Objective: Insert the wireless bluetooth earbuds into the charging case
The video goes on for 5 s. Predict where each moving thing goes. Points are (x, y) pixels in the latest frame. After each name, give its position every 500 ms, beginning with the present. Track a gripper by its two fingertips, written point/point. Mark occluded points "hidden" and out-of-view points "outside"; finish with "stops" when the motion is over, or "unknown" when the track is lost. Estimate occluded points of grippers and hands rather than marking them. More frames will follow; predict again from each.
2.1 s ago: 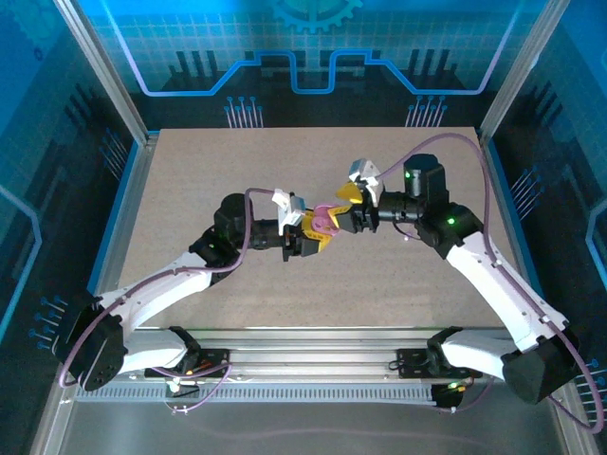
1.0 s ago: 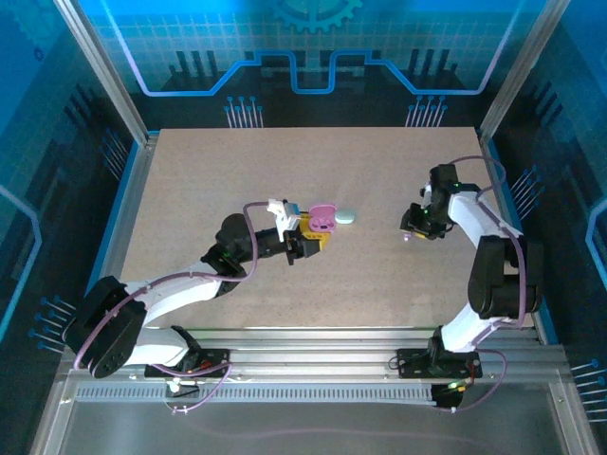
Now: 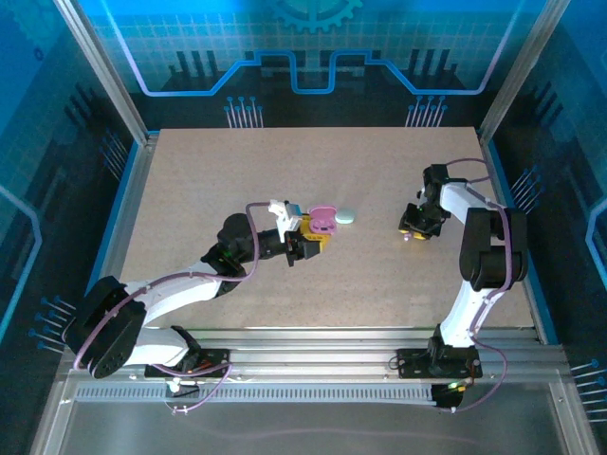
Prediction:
pink earbud: (407, 236) (407, 236) (406, 236) (405, 237) (405, 236) (405, 236) (405, 237) (404, 237) (384, 223) (357, 214) (346, 215)
robot's right gripper: (404, 231)/(414, 235) (403, 230)/(412, 234) (401, 230)/(409, 232) (401, 231)/(410, 233) (399, 231)/(406, 232) (397, 232)/(405, 233) (399, 235)/(407, 235) (401, 234)/(406, 235) (383, 223)/(386, 224) (350, 206)/(351, 208) (345, 206)/(345, 208)

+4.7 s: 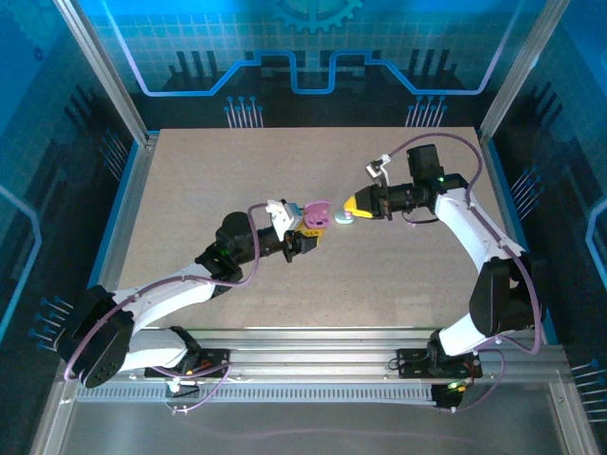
pink earbud: (348, 215) (344, 214) (336, 214) (328, 213) (326, 207) (323, 204) (320, 211) (317, 215) stops
robot's right gripper: (346, 207)/(347, 209) (343, 208)/(344, 209) (329, 215)/(331, 216) (326, 205)/(327, 206) (323, 201)/(323, 203) (322, 193)/(322, 196) (318, 206)/(319, 208) (315, 209)/(317, 210) stops

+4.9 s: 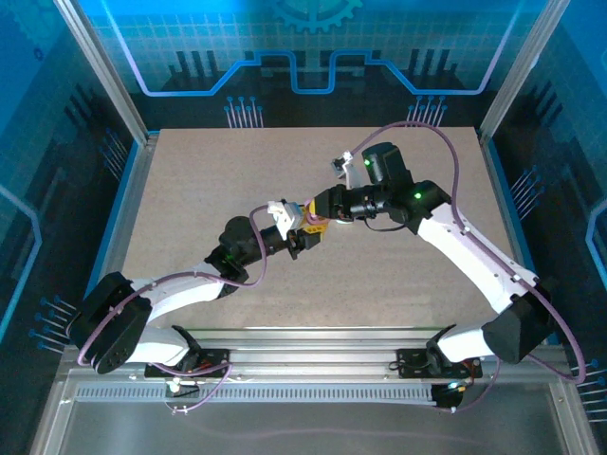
robot's right gripper: (311, 210)/(316, 211) (311, 210)/(318, 211) (313, 213)/(318, 213) (314, 212)/(323, 212) (313, 211)/(319, 211) (313, 212)/(317, 212) (343, 199)/(351, 199) (410, 208)/(421, 214) (407, 208)/(418, 212) (404, 213)/(414, 218) (402, 218)/(411, 223)

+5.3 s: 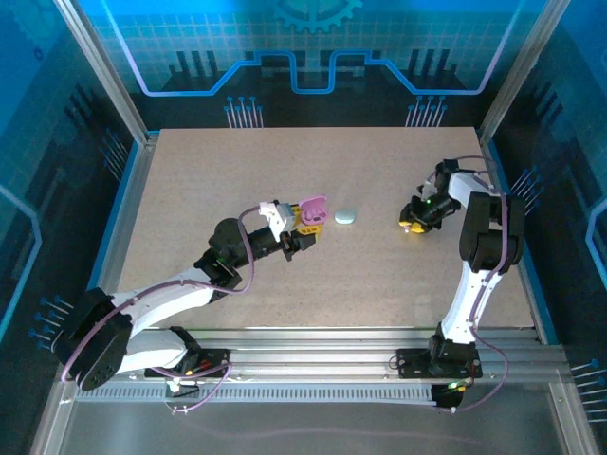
pink earbud: (407, 227) (396, 228) (396, 227) (396, 227) (396, 227) (396, 227) (396, 227) (396, 227) (396, 227) (395, 230) (395, 234)
robot's right gripper: (401, 224)/(409, 229) (391, 226)/(399, 229) (392, 224)/(402, 226) (390, 216)/(401, 219) (389, 218)/(401, 221) (390, 220)/(401, 222) (390, 222)/(398, 224) (391, 223)/(397, 224) (391, 223)/(397, 224) (392, 224)/(397, 224) (388, 228)/(396, 230)

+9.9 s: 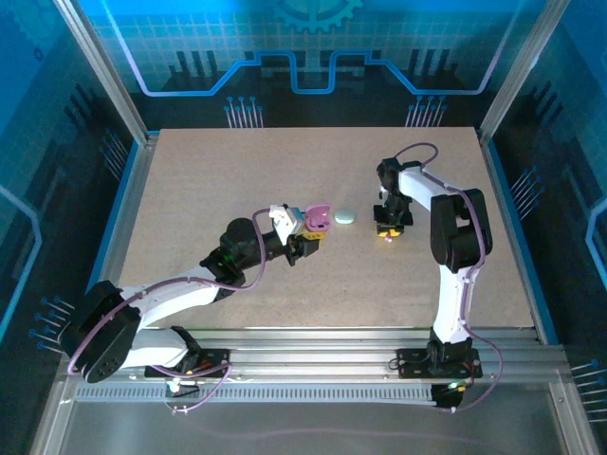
pink earbud: (388, 238) (388, 240) (377, 231) (350, 210) (341, 213) (335, 216) stops
robot's right gripper: (383, 235)/(390, 235) (384, 237)/(389, 237) (374, 227)/(377, 227) (347, 203)/(348, 205) (340, 205)/(341, 206) (333, 210)/(334, 211) (330, 211)/(331, 212) (331, 211)/(332, 212) (330, 213)/(333, 214) (329, 213)/(333, 214) (331, 211)/(337, 212)

